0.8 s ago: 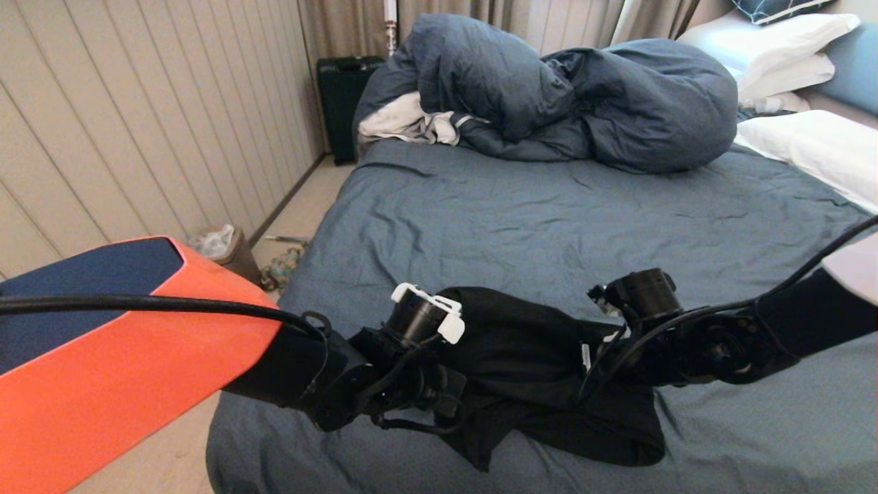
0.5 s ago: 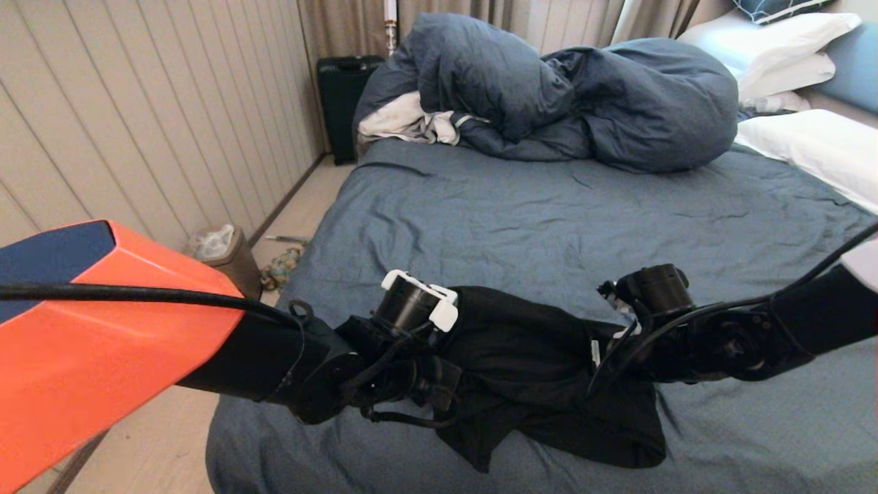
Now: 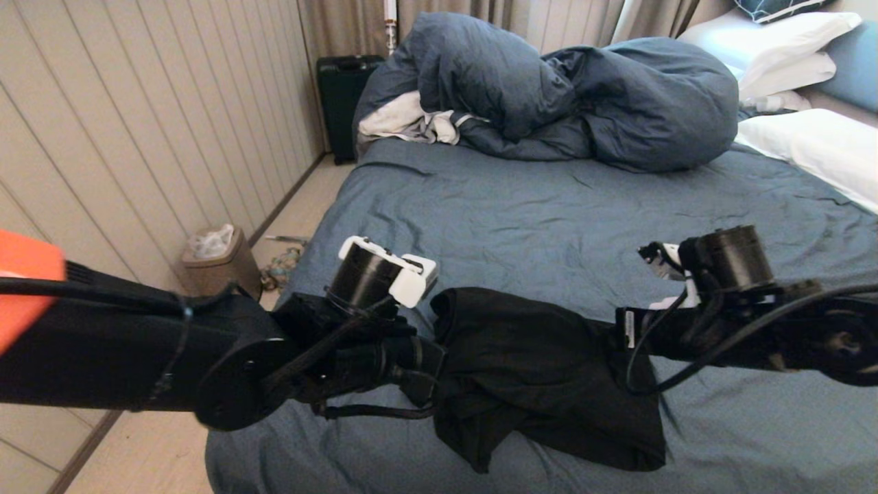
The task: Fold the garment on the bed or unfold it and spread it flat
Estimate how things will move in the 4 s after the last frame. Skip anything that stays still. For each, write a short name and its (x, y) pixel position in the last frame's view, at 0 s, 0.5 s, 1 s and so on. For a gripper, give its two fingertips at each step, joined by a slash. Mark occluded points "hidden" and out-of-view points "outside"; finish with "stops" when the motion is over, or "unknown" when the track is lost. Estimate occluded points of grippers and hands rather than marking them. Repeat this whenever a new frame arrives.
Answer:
robot's left gripper: (431, 349)/(433, 350) (230, 312)/(232, 312) outside outside outside outside outside stops
robot's right gripper: (615, 336)/(617, 336) (737, 356)/(740, 356) outside outside outside outside outside outside outside

